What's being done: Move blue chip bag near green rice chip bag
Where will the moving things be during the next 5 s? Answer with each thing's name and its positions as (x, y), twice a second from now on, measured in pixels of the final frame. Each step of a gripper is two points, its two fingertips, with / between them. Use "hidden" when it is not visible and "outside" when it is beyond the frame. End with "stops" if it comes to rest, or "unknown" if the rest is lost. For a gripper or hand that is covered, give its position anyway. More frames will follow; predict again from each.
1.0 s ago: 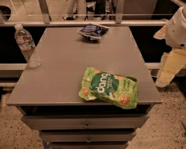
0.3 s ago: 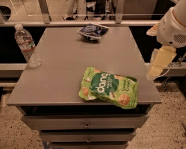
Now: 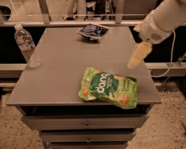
blue chip bag: (93, 32) (93, 32) (93, 32) (93, 32) (93, 31) (93, 30) (94, 27) (95, 27) (96, 30) (99, 36) (102, 44)
robot gripper: (130, 67)/(134, 29) (119, 58)/(127, 23) (117, 58)/(125, 22) (107, 51)/(115, 24) (96, 45)/(104, 25) (91, 36)/(96, 27) (94, 30)/(96, 27) (95, 29)/(97, 26) (97, 29)/(99, 27) (101, 34)/(103, 32) (105, 41)/(107, 37)

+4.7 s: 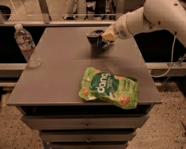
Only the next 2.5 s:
blue chip bag: (100, 38) (104, 47) (106, 56) (107, 62) (108, 62) (109, 62)
robot gripper: (102, 36)/(104, 33) (107, 43)/(109, 39) (112, 53)/(113, 48) (117, 62)/(117, 56) (122, 72)/(119, 58) (130, 76)/(126, 45)

